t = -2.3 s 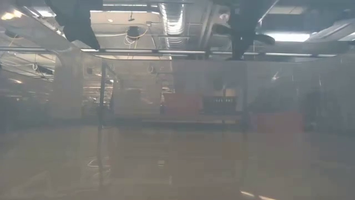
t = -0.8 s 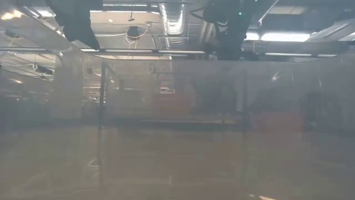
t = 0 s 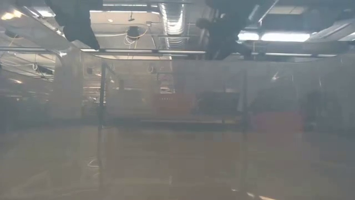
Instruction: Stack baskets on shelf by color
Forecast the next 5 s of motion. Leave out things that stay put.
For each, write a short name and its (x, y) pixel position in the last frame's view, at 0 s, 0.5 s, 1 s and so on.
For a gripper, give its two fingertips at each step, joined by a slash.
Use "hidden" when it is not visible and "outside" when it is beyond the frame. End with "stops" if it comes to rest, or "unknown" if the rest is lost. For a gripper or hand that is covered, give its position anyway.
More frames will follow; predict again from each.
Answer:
robot's right gripper: (205, 63)/(210, 66) (228, 78)/(228, 78) (223, 100)/(223, 100) (217, 95)/(217, 95) (208, 46)/(208, 47) outside (281, 1)/(284, 38) (314, 35)/(298, 73) outside/(247, 16) (264, 54)/(249, 74) (226, 61)/(217, 78)

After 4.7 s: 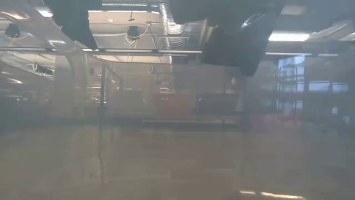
clear plastic bin with handle slots: (192, 117) (188, 117) (178, 104) (164, 72) (160, 44) (153, 29) (143, 32) (132, 40) (125, 44) (131, 45) (131, 45)
robot's left gripper: (95, 49)/(95, 49) (96, 49)/(96, 49) (96, 49)/(96, 49) (96, 49)/(96, 49) (93, 51)/(93, 51) (93, 51)/(93, 51) (96, 52)/(96, 52) (90, 52)/(90, 52) (84, 48)/(84, 48) (80, 23)/(80, 23) (68, 25)/(68, 25)
robot's right gripper: (256, 61)/(242, 79) (219, 64)/(211, 80) (245, 104)/(236, 113) (189, 87)/(189, 87) (196, 50)/(196, 50) (175, 45)/(175, 45) (164, 42)/(164, 42) (146, 56)/(146, 56) (146, 59)/(146, 59) (154, 65)/(154, 65) (148, 58)/(148, 58)

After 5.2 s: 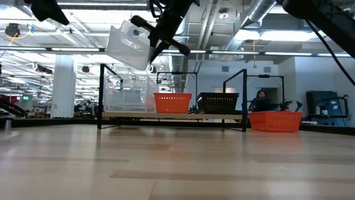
clear plastic bin with handle slots: (130, 46) (136, 52) (135, 55) (135, 58) (133, 59) (132, 71) stops
robot's right gripper: (148, 60)/(148, 60) (155, 67)/(155, 67) (157, 69)/(158, 70) (154, 68)/(159, 70) (153, 53)/(158, 56) (154, 53)/(159, 56) (137, 36)/(138, 37) (147, 47)/(151, 51) (149, 47)/(152, 51) (145, 58)/(150, 64) (141, 58)/(144, 62)

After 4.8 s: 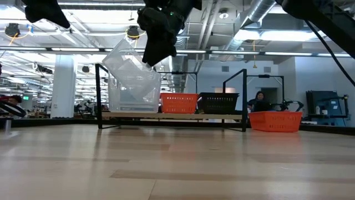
clear plastic bin with handle slots: (131, 70) (131, 70) (137, 66) (144, 63) (151, 61) (154, 60) (153, 60) (151, 59) stops
clear plastic bin: (134, 93) (133, 93) (139, 93) (141, 93) stops
orange plastic basket: (179, 103) (179, 103) (183, 103) (185, 103) (187, 103) stops
robot's left gripper: (69, 28)/(69, 28) (68, 30)/(68, 30) (64, 33)/(64, 33) (64, 33)/(64, 33) (64, 33)/(64, 33) (65, 33)/(65, 33) (107, 18)/(107, 18) (119, 3)/(120, 3) (129, 33)/(130, 32) (137, 41)/(137, 39) (141, 50)/(142, 48)
robot's right gripper: (143, 58)/(146, 64) (141, 59)/(141, 60) (145, 51)/(145, 51) (155, 40)/(155, 40) (165, 48)/(165, 48) (165, 48)/(165, 48) (164, 47)/(164, 47) stops

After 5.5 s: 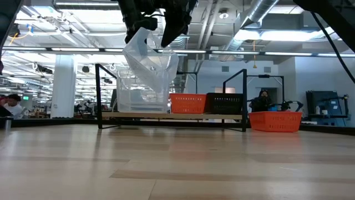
clear plastic bin with handle slots: (150, 59) (149, 63) (148, 66) (140, 70) (143, 73) (144, 76) (143, 80) (143, 83) stops
robot's left gripper: (144, 57)/(146, 55) (141, 64)/(142, 64) (137, 68)/(137, 68) (138, 68)/(138, 68) (142, 67)/(142, 67) (142, 69)/(142, 69) (140, 77)/(140, 76) (131, 59)/(131, 59) (93, 4)/(93, 4) outside (55, 22)/(55, 22)
robot's right gripper: (163, 44)/(163, 44) (162, 44)/(162, 44) (162, 43)/(162, 43) (160, 27)/(163, 29) outside outside outside outside (166, 26)/(166, 26) (156, 84)/(156, 84) (147, 81)/(147, 81)

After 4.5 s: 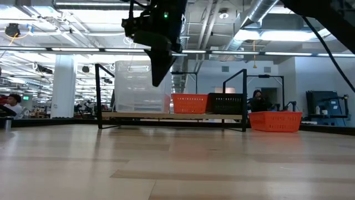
robot's left gripper: outside (55, 22)/(55, 22) (56, 22)/(56, 22) (41, 26)/(41, 26) (53, 31)/(53, 31) (32, 32)/(32, 32) outside outside outside outside outside
robot's right gripper: (156, 84)/(156, 84) (147, 81)/(147, 81) (142, 72)/(142, 72) (182, 0)/(182, 0) outside outside outside outside stops

